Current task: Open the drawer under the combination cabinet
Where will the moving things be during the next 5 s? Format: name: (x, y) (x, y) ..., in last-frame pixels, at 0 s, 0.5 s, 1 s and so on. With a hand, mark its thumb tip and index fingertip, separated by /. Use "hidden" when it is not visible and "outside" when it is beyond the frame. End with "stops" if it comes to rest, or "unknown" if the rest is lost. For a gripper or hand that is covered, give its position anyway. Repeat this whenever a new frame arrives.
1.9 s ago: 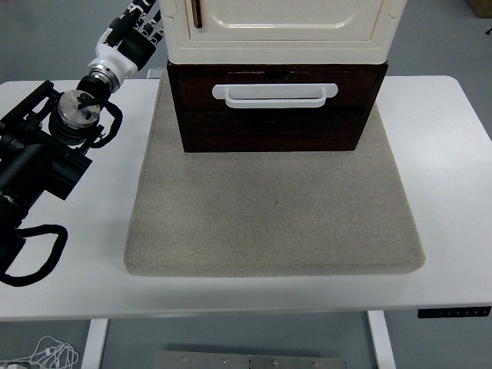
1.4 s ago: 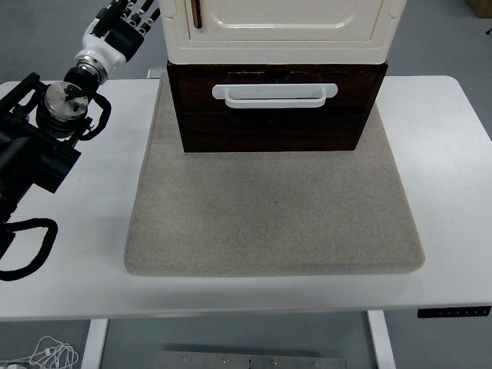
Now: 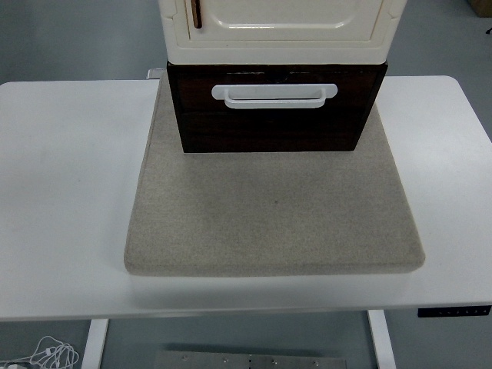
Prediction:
black and white robot hand: outside outside outside (238, 117)/(302, 51) (234, 140)/(283, 87) (250, 143)/(289, 90) (257, 142)/(291, 89) (256, 143)/(288, 91) (258, 146)/(290, 96) (260, 149)/(293, 99) (261, 149)/(295, 99)

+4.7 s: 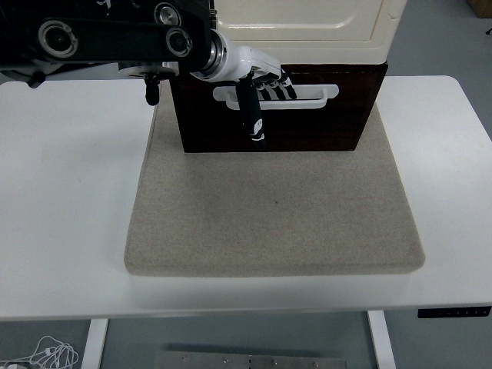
dark wooden drawer with white handle: (277, 92) (277, 94) (278, 96) (280, 100) (281, 104) (282, 108) stops
black and white robot hand: (261, 148)/(294, 98) (261, 149)/(295, 100) (261, 154)/(297, 105) (264, 158)/(301, 109) (265, 164)/(305, 117) (265, 171)/(310, 127) (264, 178)/(314, 136) (270, 175)/(325, 133) (295, 161)/(356, 115) outside outside

